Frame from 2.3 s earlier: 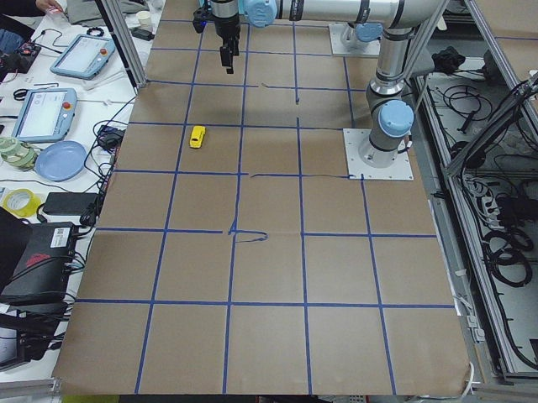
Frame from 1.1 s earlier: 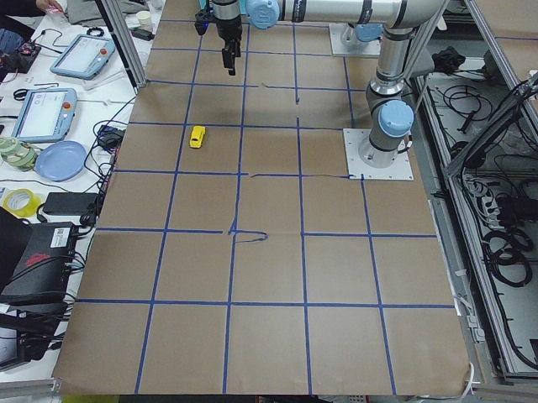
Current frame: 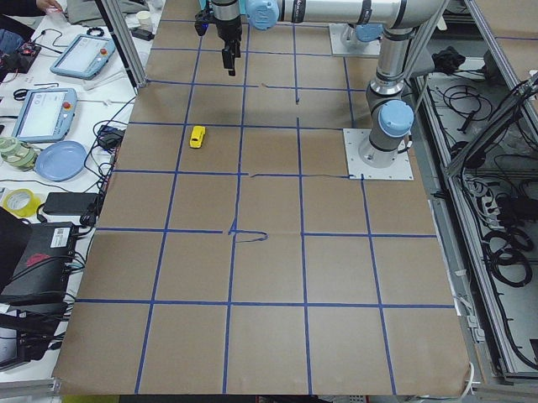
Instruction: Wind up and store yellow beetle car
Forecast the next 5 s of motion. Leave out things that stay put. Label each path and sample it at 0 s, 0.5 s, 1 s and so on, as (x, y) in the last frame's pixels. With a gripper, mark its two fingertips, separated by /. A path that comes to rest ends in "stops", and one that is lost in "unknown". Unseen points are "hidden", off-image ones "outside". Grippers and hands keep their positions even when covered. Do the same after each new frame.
yellow beetle toy car: (198, 137) (198, 137) (198, 137) (198, 137) (198, 137) (198, 137) (198, 137) (198, 137) (199, 130) (201, 119) (204, 111)
robot's left gripper: (233, 76)/(238, 59) (233, 76)/(238, 59) (231, 78)/(234, 61) (224, 80)/(215, 64) (223, 99)/(202, 90) (211, 116)/(189, 110) (209, 130)/(188, 126) (210, 137)/(190, 134) (202, 136)/(192, 135) (201, 122)/(191, 122) (209, 108)/(199, 108)

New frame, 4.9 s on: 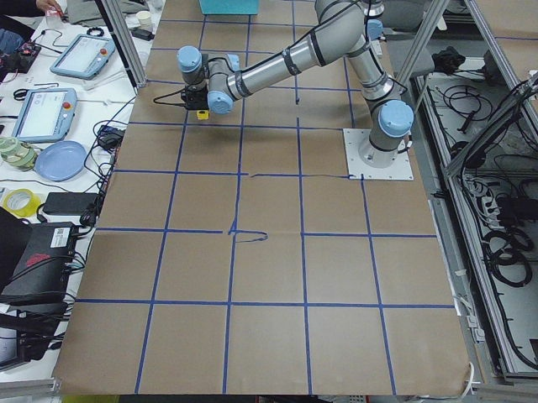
yellow beetle toy car: (203, 110) (206, 115) (206, 123) (203, 135) (202, 149) (202, 162) (202, 176) (206, 167) (212, 138) (218, 109) (225, 82)
robot's left gripper: (208, 108)/(198, 108) (212, 112)/(202, 113) (211, 121)/(201, 121) (208, 136)/(198, 135) (207, 149)/(196, 148) (209, 164)/(198, 163) (209, 180)/(198, 179) (206, 181)/(184, 179) (200, 172)/(176, 166) (199, 157)/(178, 144) (205, 132)/(192, 115)

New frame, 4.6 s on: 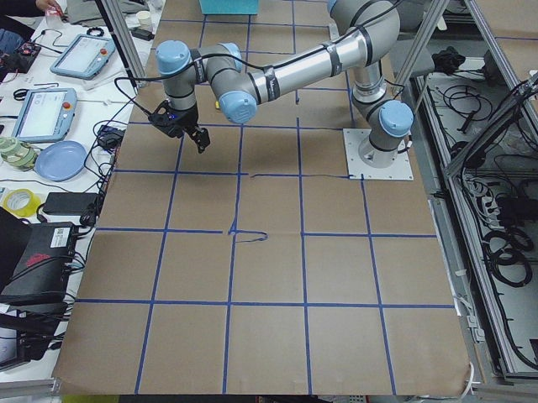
yellow beetle toy car: (220, 101) (227, 74) (230, 65) (230, 65) (230, 65) (230, 65) (230, 65) (230, 65) hidden hidden hidden
robot's left gripper: (201, 152)/(181, 138) (205, 123)/(195, 106) (207, 115)/(201, 97) (209, 111)/(206, 93) (209, 111)/(206, 93) (210, 109)/(208, 91) stops
robot's right gripper: outside outside outside outside (235, 25)/(219, 19) (237, 53)/(219, 49) (240, 62)/(223, 61) (237, 66)/(225, 65) (225, 47)/(216, 46) (225, 3)/(216, 1) outside

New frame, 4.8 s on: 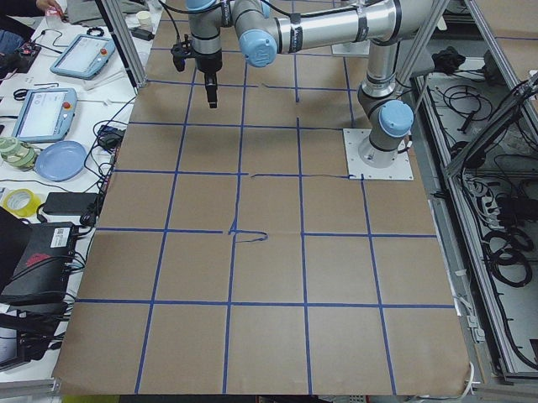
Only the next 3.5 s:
robot's left gripper: (214, 108)/(212, 89) (214, 109)/(212, 90) (214, 109)/(212, 90) (213, 109)/(212, 90) (215, 96)/(215, 79) (220, 86)/(223, 69) (225, 73)/(230, 57) (227, 72)/(233, 56)

